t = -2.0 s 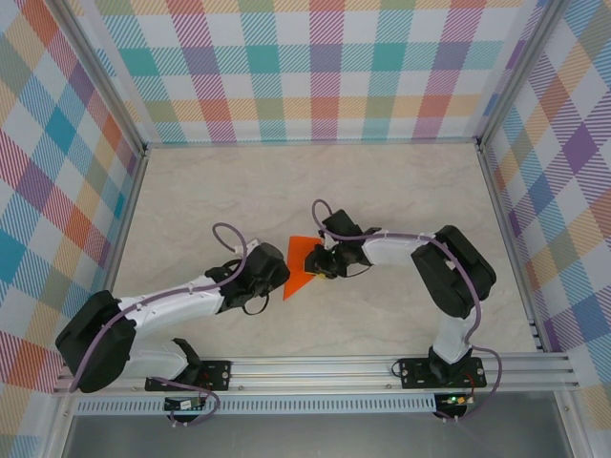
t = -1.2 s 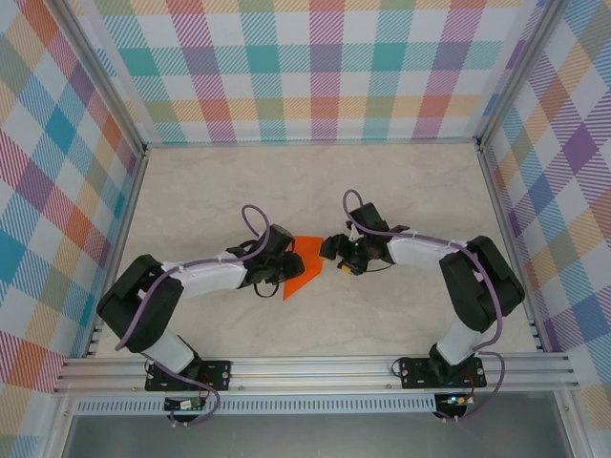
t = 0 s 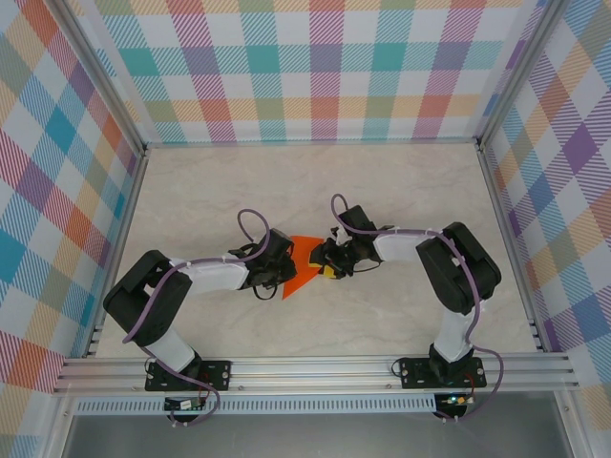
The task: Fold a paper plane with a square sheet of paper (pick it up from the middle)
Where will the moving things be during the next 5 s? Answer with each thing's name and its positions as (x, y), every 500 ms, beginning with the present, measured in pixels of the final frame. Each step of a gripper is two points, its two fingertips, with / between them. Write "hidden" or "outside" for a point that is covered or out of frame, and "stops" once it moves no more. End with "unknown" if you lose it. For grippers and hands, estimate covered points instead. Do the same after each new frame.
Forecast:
orange folded paper: (303, 261) (302, 261) (303, 261) (318, 252) (316, 245) (317, 245) (327, 238) (325, 247) (324, 256) stops
robot's left gripper: (288, 272)/(290, 271) (285, 272)/(289, 270) (273, 265)/(289, 258) (271, 268)/(297, 265) (269, 266)/(299, 268) (264, 268)/(294, 269) (264, 268)/(294, 270) (274, 265)/(301, 270) (294, 265)/(313, 277) (304, 266)/(313, 274) (307, 271)/(310, 274)
robot's right gripper: (309, 265)/(319, 272) (306, 267)/(312, 272) (308, 268)/(308, 268) (323, 257)/(324, 257) (306, 248)/(306, 248) (313, 238)/(313, 238) (326, 232)/(327, 232) (322, 251)/(323, 251) (319, 252)/(320, 253) (316, 254)/(319, 257) (316, 258)/(322, 263)

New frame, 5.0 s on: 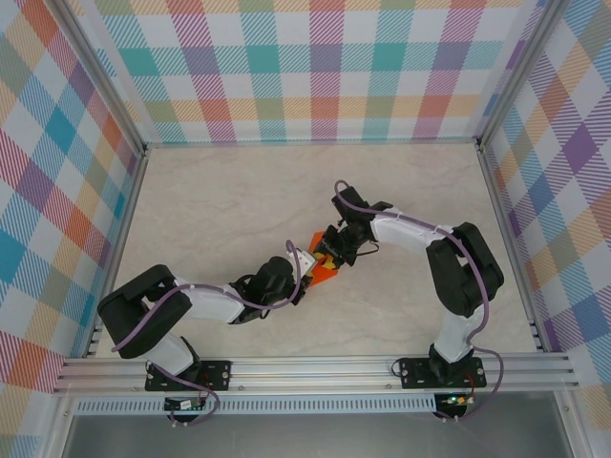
robot's left gripper: (307, 271)/(310, 274) (311, 281)/(312, 282) (313, 280)/(314, 280) (317, 288)/(317, 288) (316, 286)/(316, 286) (314, 285)/(315, 285) (295, 282)/(309, 279) (304, 278)/(307, 278) (312, 278)/(312, 278) stops
robot's right gripper: (316, 258)/(322, 263) (321, 252)/(337, 264) (319, 261)/(331, 268) (318, 267)/(329, 272) (320, 268)/(329, 272) (319, 268)/(329, 272) (315, 267)/(329, 272) (312, 267)/(329, 273) (315, 268)/(330, 273) stops

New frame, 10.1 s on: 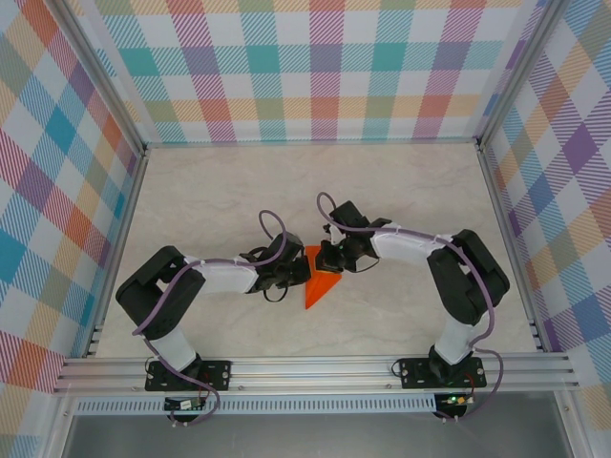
robot's left gripper: (306, 273)/(306, 273) (306, 273)/(306, 273) (306, 273)/(306, 273) (306, 273)/(306, 273) (306, 273)/(306, 273) (306, 273)/(306, 273) (306, 273)/(306, 273) (306, 272)/(306, 272) (306, 272)/(306, 272) (315, 272)/(317, 271) (318, 284)/(320, 283)
robot's right gripper: (317, 269)/(317, 269) (316, 276)/(317, 276) (322, 272)/(322, 272) (321, 266)/(321, 266) (324, 253)/(324, 253) (321, 254)/(321, 254) (340, 236)/(340, 236) (319, 258)/(319, 258) (321, 270)/(321, 270) stops

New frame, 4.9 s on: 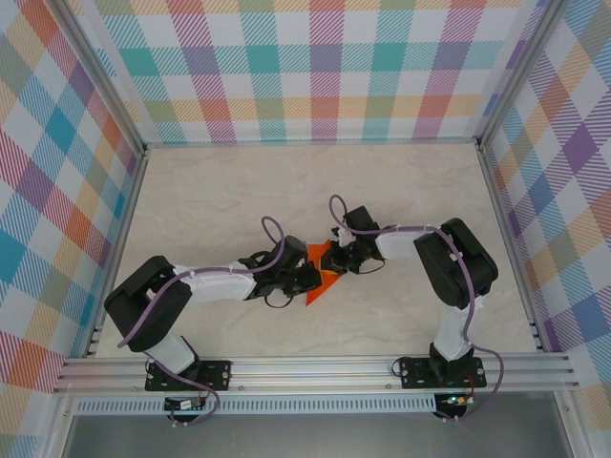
robot's left gripper: (319, 282)/(320, 282) (315, 287)/(316, 287) (314, 290)/(315, 289) (312, 291)/(314, 290) (313, 295)/(315, 294) (312, 299)/(314, 298) (313, 303)/(313, 302) (301, 313)/(301, 313) (309, 298)/(309, 298) stops

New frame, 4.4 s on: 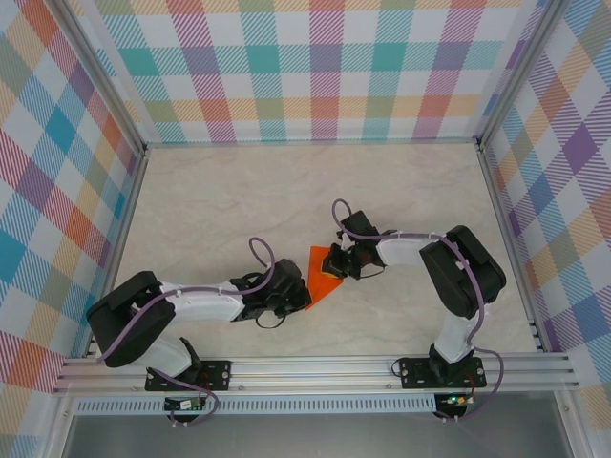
robot's right gripper: (324, 272)/(324, 272) (325, 273)/(325, 273) (316, 280)/(317, 280) (314, 290)/(314, 290) (315, 289)/(315, 289) (313, 290)/(313, 290) (310, 285)/(310, 285) (322, 261)/(322, 261) (314, 271)/(314, 271) (318, 277)/(318, 277) (341, 251)/(341, 251)

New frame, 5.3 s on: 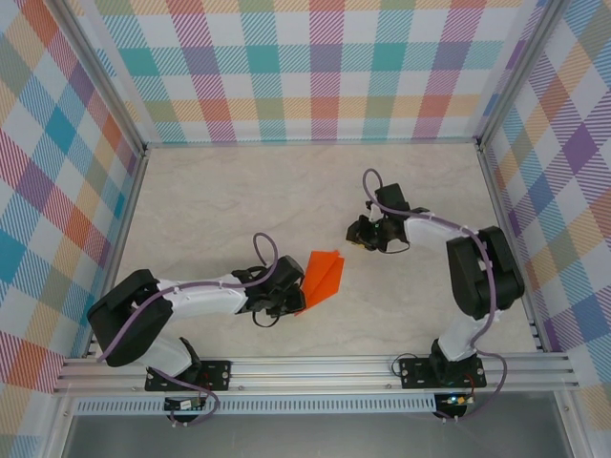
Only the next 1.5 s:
robot's left gripper: (296, 304)/(301, 303) (277, 270)/(300, 261) (258, 277)/(286, 262) (256, 279)/(283, 262)
robot's right gripper: (347, 239)/(352, 242) (330, 258)/(342, 267) (318, 269)/(327, 275) (309, 271)/(314, 274)

